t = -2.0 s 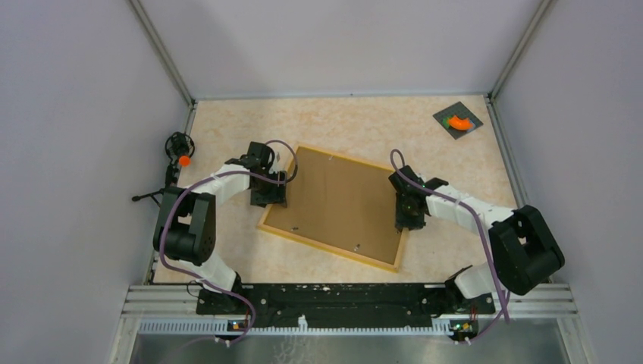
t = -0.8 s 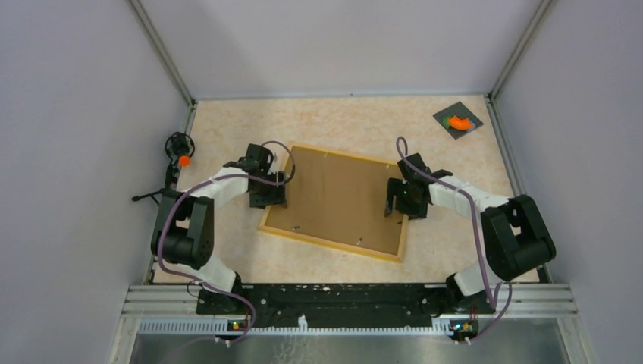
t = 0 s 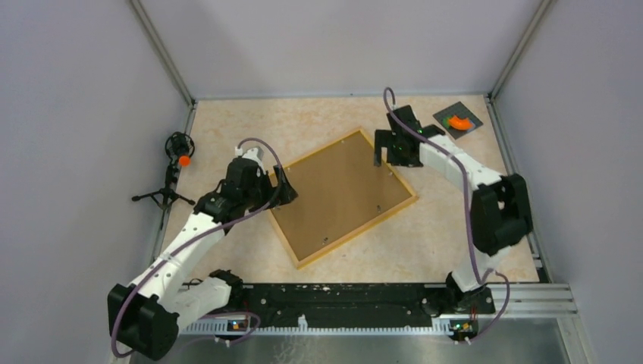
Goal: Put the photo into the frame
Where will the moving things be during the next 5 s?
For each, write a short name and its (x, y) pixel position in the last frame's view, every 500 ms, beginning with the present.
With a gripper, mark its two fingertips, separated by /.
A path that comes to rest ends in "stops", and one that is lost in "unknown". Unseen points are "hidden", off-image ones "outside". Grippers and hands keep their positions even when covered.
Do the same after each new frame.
yellow wooden picture frame: (333, 195) (333, 195) (330, 198) (332, 205) (333, 206) (332, 206) (330, 208) (337, 205) stops
robot's left gripper: (271, 200)/(296, 194) (280, 156)/(302, 148) (282, 173)/(300, 164) (277, 200)/(295, 194) (278, 200)/(294, 195) (278, 200)/(294, 195) (279, 199)/(294, 193) (285, 202)/(299, 196) stops
robot's right gripper: (379, 164)/(406, 165) (382, 213)/(407, 221) (373, 201)/(395, 212) (382, 192)/(401, 195) (385, 193)/(401, 194) (391, 193)/(399, 194) (384, 184)/(388, 185) (366, 157)/(380, 160) (385, 203)/(407, 202) (388, 215)/(405, 214) (391, 216)/(398, 215)

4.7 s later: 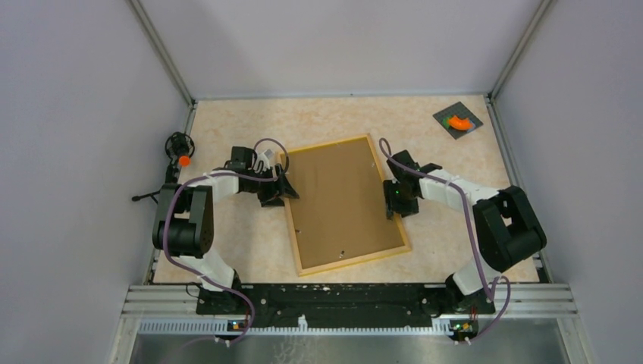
yellow wooden picture frame: (340, 203) (340, 203) (340, 203) (330, 187) (320, 182) (319, 182) (314, 181) (322, 184) (333, 189) stops
robot's left gripper: (286, 203)/(299, 196) (286, 203)/(299, 196) (286, 204)/(300, 196) (300, 229)/(317, 221) (289, 184)/(315, 182) (262, 144)/(286, 140) (266, 145)/(289, 143) (260, 162)/(285, 159) (265, 184)/(286, 180) stops
robot's right gripper: (389, 216)/(401, 216) (394, 215)/(398, 215) (382, 210)/(398, 211) (362, 170)/(381, 170) (365, 168)/(391, 171) (360, 201)/(379, 211) (371, 202)/(374, 204) (399, 195)/(408, 197) (386, 208)/(405, 208) (389, 212)/(404, 212) (398, 212)/(399, 212)

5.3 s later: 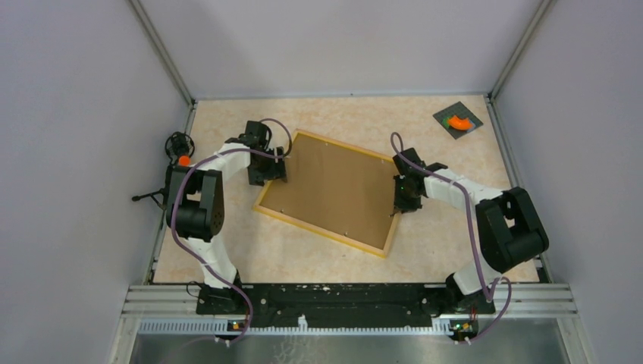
yellow wooden picture frame: (334, 190) (334, 190) (334, 190) (334, 190) (333, 191) (333, 193) (334, 190) (336, 185) (341, 179) (356, 160) (362, 137)
robot's left gripper: (266, 185)/(286, 181) (267, 185)/(286, 181) (265, 183)/(288, 179) (307, 171)/(329, 182) (350, 232)/(350, 262) (357, 231)/(351, 255) (360, 229)/(357, 240) (358, 218)/(358, 221) (362, 210)/(363, 215) (367, 189)/(370, 194) (353, 152)/(359, 157)
robot's right gripper: (396, 211)/(400, 212) (394, 211)/(408, 210) (397, 211)/(401, 210) (397, 210)/(401, 210) (395, 211)/(399, 212) (395, 216)/(398, 217) (395, 212)/(398, 213) (398, 203)/(401, 204) (386, 169)/(413, 175) (427, 143)/(455, 150) (439, 144)/(468, 153)

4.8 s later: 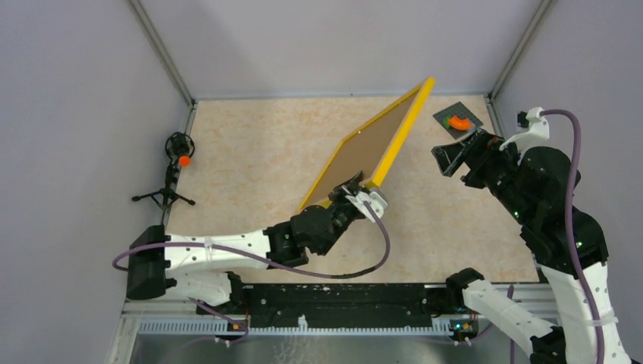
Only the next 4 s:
yellow wooden picture frame: (366, 149) (359, 134) (364, 157) (388, 173) (379, 166) (369, 159) (362, 162) stops
robot's left gripper: (363, 172)/(368, 178) (331, 134)/(337, 136) (324, 166)/(327, 164) (347, 186)/(348, 183) (342, 165)/(343, 161) (322, 163)/(322, 159) (301, 170)/(309, 150) (267, 151)/(279, 128) (222, 73)/(248, 81)
robot's right gripper: (435, 146)/(463, 154) (442, 144)/(471, 153) (431, 154)/(460, 162) (422, 161)/(451, 168) (421, 163)/(449, 170) (418, 165)/(447, 172) (413, 166)/(442, 173) (426, 153)/(460, 157) (451, 137)/(489, 140)

